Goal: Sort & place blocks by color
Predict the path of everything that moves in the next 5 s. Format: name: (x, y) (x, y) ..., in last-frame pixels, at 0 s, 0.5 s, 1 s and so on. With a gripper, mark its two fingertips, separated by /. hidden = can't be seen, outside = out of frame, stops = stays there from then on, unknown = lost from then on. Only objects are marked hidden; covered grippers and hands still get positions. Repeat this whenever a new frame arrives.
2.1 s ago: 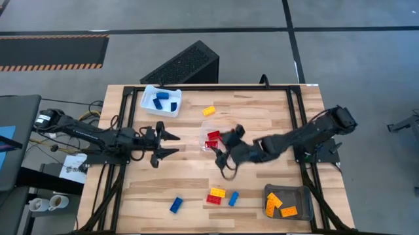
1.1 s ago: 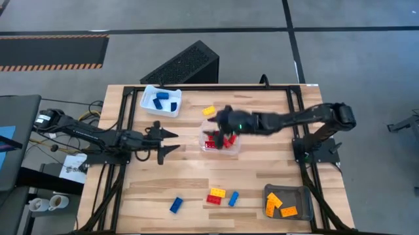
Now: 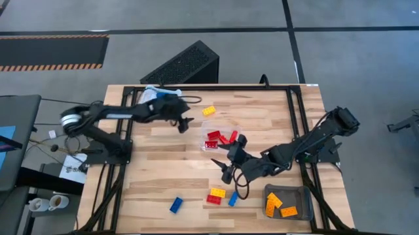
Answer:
yellow block: (209, 111) (209, 111) (209, 111) (209, 111) (202, 108) (198, 130) (191, 149) (190, 154) stops
robot's left gripper: (190, 109)/(193, 118) (200, 107)/(203, 117) (205, 108)/(208, 118) (205, 110)/(206, 114) (198, 108)/(199, 112) (196, 129)/(196, 133) (190, 149)/(190, 154) (190, 153)/(188, 158) stops
robot's right gripper: (211, 159)/(218, 145) (213, 164)/(219, 150) (213, 163)/(219, 150) (213, 163)/(219, 150) (213, 163)/(220, 150) (212, 159)/(219, 147) (202, 157)/(209, 145) (190, 158)/(196, 145) (188, 162)/(192, 148) (189, 162)/(192, 148) (188, 158)/(192, 147)

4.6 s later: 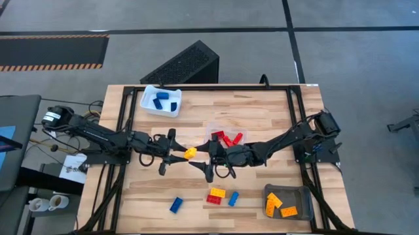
yellow block: (190, 153) (190, 153) (190, 153) (204, 161) (243, 183) (273, 206) (274, 209) stops
robot's right gripper: (189, 162)/(192, 148) (189, 157)/(192, 147) (190, 156)/(191, 151) (204, 164)/(205, 158) (241, 185)/(242, 180) (276, 203)/(279, 198) (276, 205)/(284, 196) (247, 192)/(253, 182) (229, 196)/(230, 183) (235, 203)/(233, 190) (236, 205)/(233, 193)

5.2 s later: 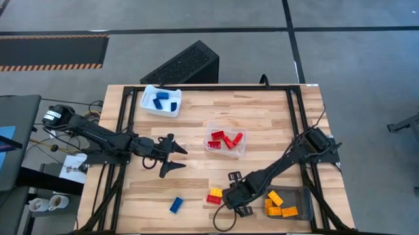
blue block: (176, 205) (145, 214) (126, 220) (126, 220) (126, 220) (126, 220) (126, 220) hidden (147, 205) (153, 202) (153, 202)
red block: (214, 199) (166, 174) (137, 159) stops
yellow block: (218, 193) (207, 183) (201, 177) stops
robot's left gripper: (188, 153)/(186, 165) (188, 154)/(186, 166) (181, 163)/(176, 174) (173, 161)/(169, 172) (164, 171)/(162, 183) (146, 187)/(145, 200) (127, 196)/(124, 209) (129, 202)/(125, 215) (148, 185)/(147, 197) (152, 191)/(147, 204) (155, 194)/(147, 206)
robot's right gripper: (236, 202)/(234, 194) (236, 194)/(235, 191) (232, 186)/(231, 183) (232, 185)/(231, 182) (224, 175)/(224, 172) (203, 166)/(203, 163) (196, 163)/(196, 160) (194, 170)/(195, 167) (193, 172)/(193, 169) stops

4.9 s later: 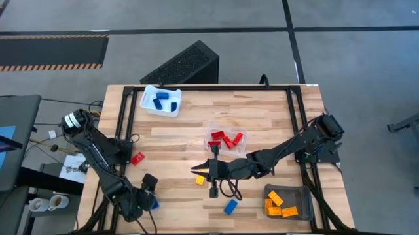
blue block: (153, 202) (153, 202) hidden hidden (170, 131) (165, 114) hidden hidden (151, 102) stops
robot's left gripper: (155, 194)/(148, 206) (156, 193)/(148, 204) (156, 194)/(148, 204) (159, 192)/(156, 196) (168, 149)/(169, 154) (164, 108)/(167, 112) (159, 102)/(164, 108) (160, 99)/(167, 108) (144, 128)/(147, 136) (133, 142)/(137, 150) (138, 142)/(140, 153)

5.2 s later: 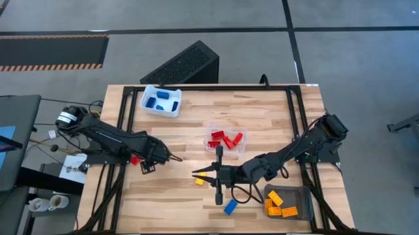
red block: (137, 159) (137, 159) (137, 159) (137, 159) (136, 160) (136, 159) (135, 156) (134, 154) stops
robot's left gripper: (145, 148)/(148, 159) (142, 148)/(145, 158) (139, 152)/(143, 162) (146, 159)/(149, 166) (153, 168)/(153, 170) (136, 160)/(139, 167) (136, 158)/(140, 167) (139, 153)/(144, 161) (141, 148)/(148, 155) (139, 147)/(144, 154) (140, 144)/(141, 151)

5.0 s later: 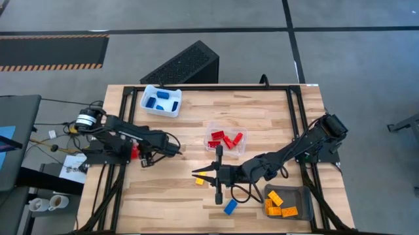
red block: (134, 151) (134, 153) (134, 155) hidden hidden hidden hidden (161, 168) stops
robot's left gripper: (140, 144)/(141, 151) (135, 144)/(135, 153) (136, 147)/(136, 156) (158, 158)/(158, 167) (164, 166)/(160, 174) (168, 163)/(162, 173) (165, 164)/(159, 174) (164, 166)/(157, 174) (166, 163)/(158, 171) stops

